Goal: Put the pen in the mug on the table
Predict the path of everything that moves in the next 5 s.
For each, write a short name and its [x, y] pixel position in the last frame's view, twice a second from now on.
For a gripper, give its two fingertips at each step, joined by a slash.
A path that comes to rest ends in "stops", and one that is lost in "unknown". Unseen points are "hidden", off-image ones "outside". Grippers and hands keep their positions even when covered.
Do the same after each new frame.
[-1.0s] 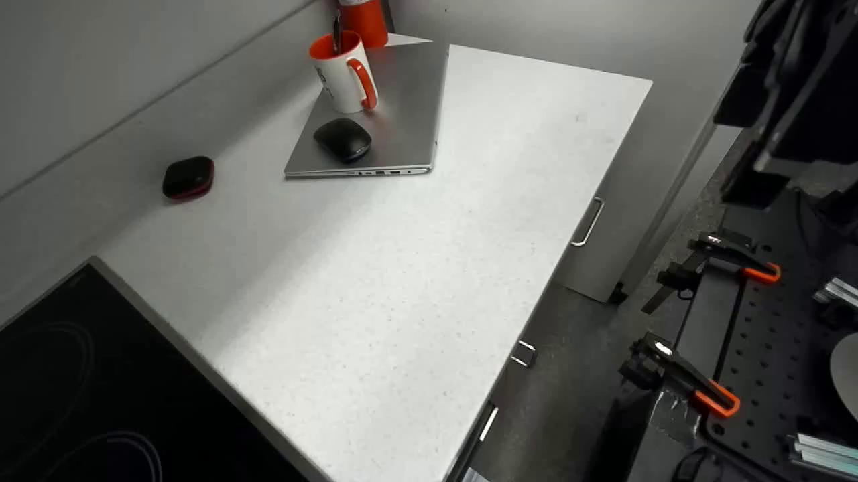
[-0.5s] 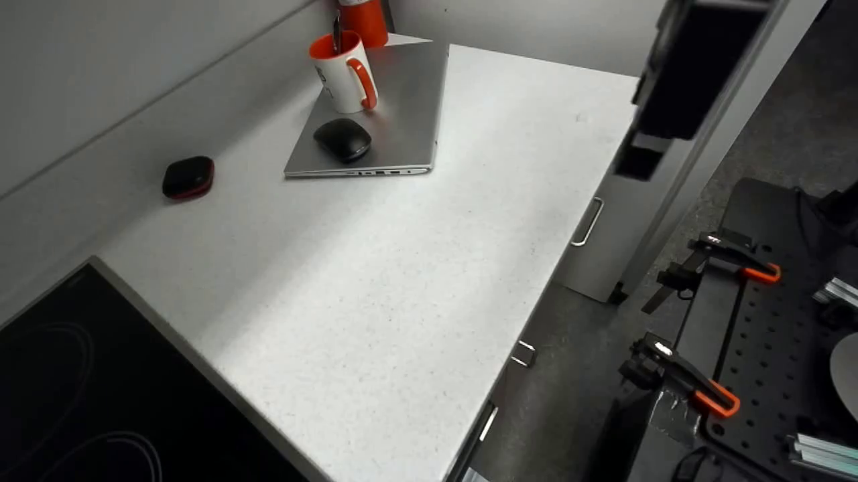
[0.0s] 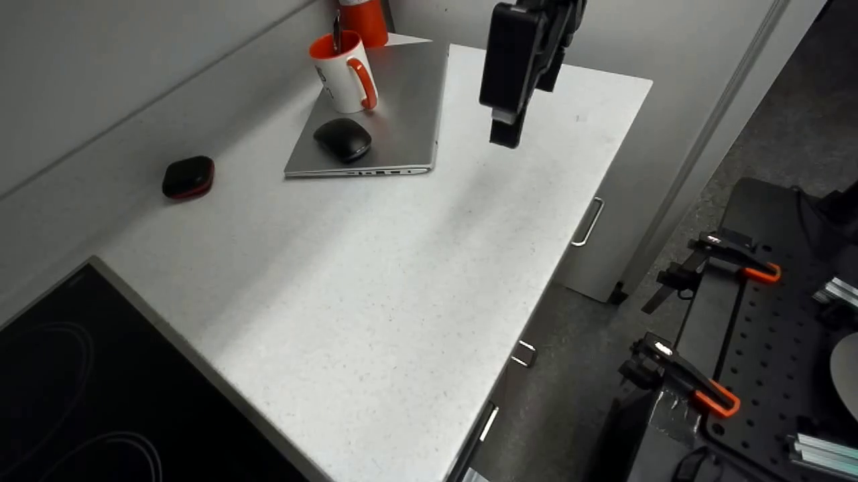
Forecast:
black robot gripper: [504, 143]/[543, 88] [502, 143]/[542, 88] [438, 100]/[483, 57] [394, 81]/[444, 46] [392, 79]/[442, 45] [378, 65]/[432, 35] [365, 58]/[420, 32] [364, 57]/[419, 32] [347, 50]/[406, 29] [328, 38]/[386, 28] [320, 35]/[378, 28]

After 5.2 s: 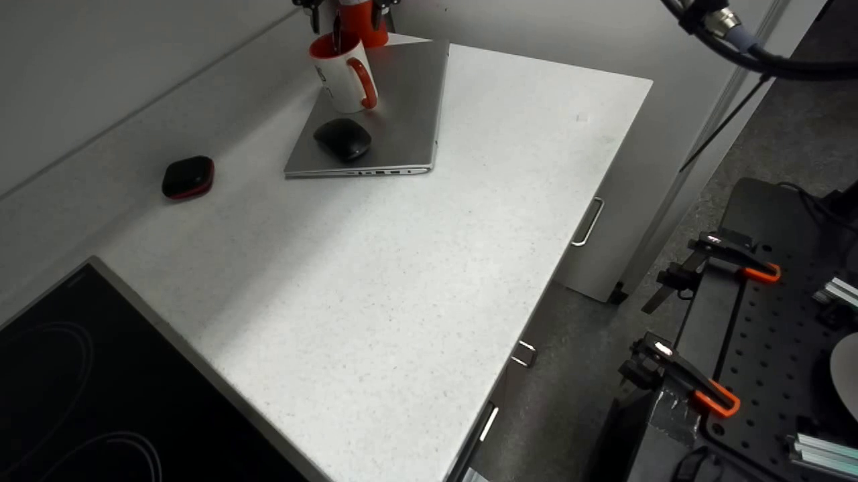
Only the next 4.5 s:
black pen: [339, 56] [339, 56] [341, 55] [345, 50] [337, 36] [338, 11] [409, 14] [457, 46] [501, 82] [543, 115]
black robot gripper: [316, 33]/[375, 28] [321, 32]/[371, 28] [335, 30]/[356, 28] [341, 23]/[349, 22] [337, 15]/[345, 13] outside outside outside outside [479, 75]/[505, 58]

